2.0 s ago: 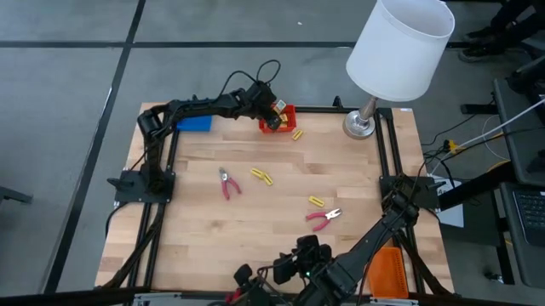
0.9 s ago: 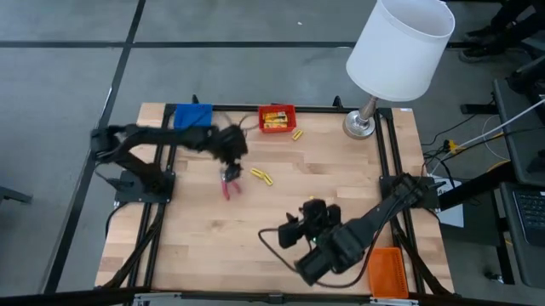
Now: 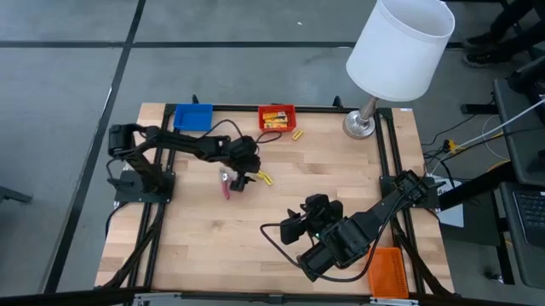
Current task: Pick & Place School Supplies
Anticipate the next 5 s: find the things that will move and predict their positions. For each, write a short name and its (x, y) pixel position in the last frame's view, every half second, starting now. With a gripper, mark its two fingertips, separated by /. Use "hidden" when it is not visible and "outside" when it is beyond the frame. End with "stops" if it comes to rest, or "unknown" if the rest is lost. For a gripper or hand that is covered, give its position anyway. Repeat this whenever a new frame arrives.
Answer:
yellow eraser with dark stripe: (257, 173) (257, 173) (257, 173) (258, 173) (253, 160) (241, 147) (224, 134) (208, 122) stops
robot's left gripper: (259, 171)/(256, 181) (259, 167)/(256, 176) (259, 169)/(257, 177) (259, 172)/(257, 178) (259, 167)/(258, 171) (226, 130)/(229, 132) (196, 114)/(200, 115) (196, 110)/(203, 112) (244, 157)/(243, 164) (257, 176)/(254, 183) (268, 175)/(264, 182)

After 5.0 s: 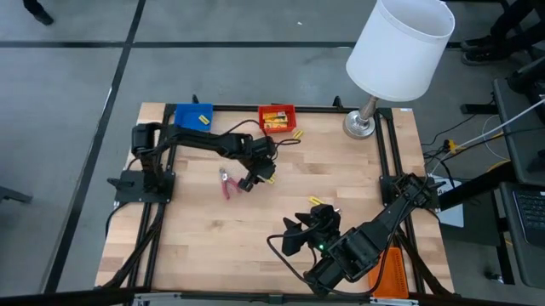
yellow eraser with dark stripe: (267, 178) (267, 178) (267, 178) (267, 178) (267, 178) hidden hidden hidden hidden (194, 116) (194, 116)
robot's left gripper: (268, 175)/(264, 182) (271, 175)/(266, 182) (271, 173)/(267, 179) (271, 175)/(267, 181) (270, 177)/(266, 183) (268, 166)/(268, 168) (233, 117)/(236, 118) (198, 117)/(200, 118) (198, 110)/(205, 111) (231, 127)/(235, 131) (225, 162)/(224, 169)
robot's right gripper: (284, 218)/(295, 214) (284, 218)/(296, 214) (284, 218)/(296, 214) (285, 219)/(296, 215) (284, 219)/(296, 215) (284, 218)/(296, 215) (285, 217)/(296, 213) (286, 215)/(298, 210) (286, 214)/(298, 210) (291, 215)/(304, 209) (282, 214)/(287, 202)

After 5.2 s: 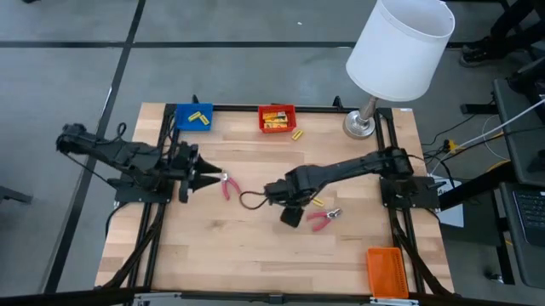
yellow eraser with dark stripe: (316, 201) hidden hidden hidden hidden (280, 212) (267, 213) (257, 214) (255, 215) stops
robot's left gripper: (222, 172)/(221, 179) (220, 180)/(220, 187) (219, 181)/(219, 188) (219, 181)/(219, 188) (219, 182)/(219, 188) (218, 182)/(218, 188) (234, 197)/(234, 206) (248, 195)/(247, 205) (249, 203)/(247, 213) stops
robot's right gripper: (296, 210)/(300, 200) (319, 206)/(324, 198) (317, 202)/(321, 194) (317, 206)/(322, 199) (317, 205)/(320, 199) (301, 211)/(304, 208) (263, 213)/(264, 209) (257, 220)/(257, 217) stops

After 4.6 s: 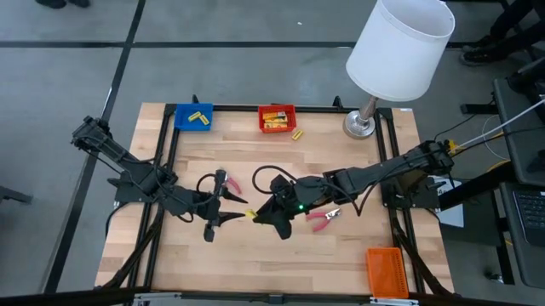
yellow eraser with dark stripe: (252, 215) (252, 214) (252, 215) (252, 215) (252, 210) (239, 180) hidden hidden hidden hidden hidden
robot's left gripper: (248, 203)/(246, 214) (248, 204)/(246, 214) (252, 209)/(251, 216) (252, 212)/(252, 212) (250, 208)/(250, 208) (237, 181)/(237, 181) (211, 129)/(211, 129) (195, 110)/(195, 110) (197, 123)/(200, 124) (224, 115)/(229, 120) (230, 135)/(232, 141)
robot's right gripper: (253, 221)/(254, 217) (253, 219)/(254, 215) (252, 218)/(253, 214) (252, 219)/(253, 215) (250, 219)/(252, 210) (251, 210)/(256, 200) (261, 219)/(267, 209) (267, 220)/(274, 211) (273, 221)/(279, 214) (278, 204)/(287, 200) (295, 162)/(304, 158)

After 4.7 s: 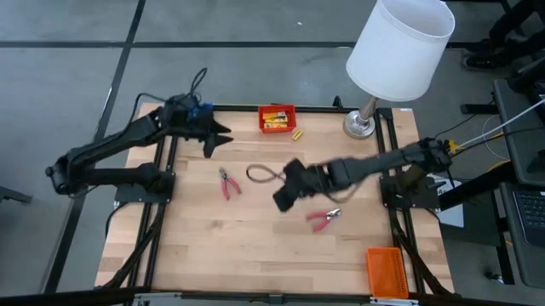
yellow eraser with dark stripe: (297, 134) hidden hidden (297, 134) (297, 134) (297, 134) (297, 134) (297, 134) hidden hidden (288, 150)
robot's left gripper: (231, 132)/(233, 139) (230, 133)/(232, 139) (233, 133)/(235, 137) (234, 136)/(236, 140) (235, 142)/(236, 145) (235, 143)/(236, 146) (235, 143)/(236, 146) (235, 145)/(236, 148) (235, 150)/(236, 153) (234, 150)/(235, 153) (240, 155)/(243, 159)
robot's right gripper: (279, 193)/(287, 186) (302, 150)/(311, 146) (306, 134)/(311, 134) (305, 125)/(305, 125) (298, 131)/(298, 131) (299, 130)/(299, 130) (300, 128)/(300, 128) (297, 135)/(297, 135) (292, 160)/(292, 160) (285, 153)/(285, 153) (297, 145)/(302, 145)

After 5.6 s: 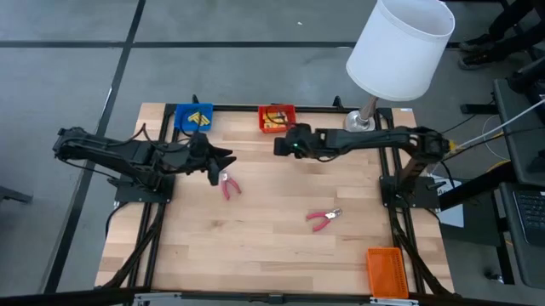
yellow eraser with dark stripe: hidden (288, 150) (288, 150) (288, 150) (288, 150) (288, 150) (288, 150) (288, 150) (288, 150) (288, 150) (282, 163)
robot's left gripper: (233, 152)/(236, 157) (224, 151)/(226, 156) (223, 151)/(225, 156) (223, 151)/(225, 156) (224, 154)/(226, 159) stops
robot's right gripper: (279, 149)/(291, 150) (276, 146)/(287, 148) (262, 149)/(271, 151) (281, 148)/(291, 151) (283, 151)/(293, 154) (285, 144)/(294, 148) (283, 149)/(292, 152) (283, 149)/(292, 152) (284, 150)/(290, 152) (284, 153)/(290, 155) (284, 155)/(288, 156)

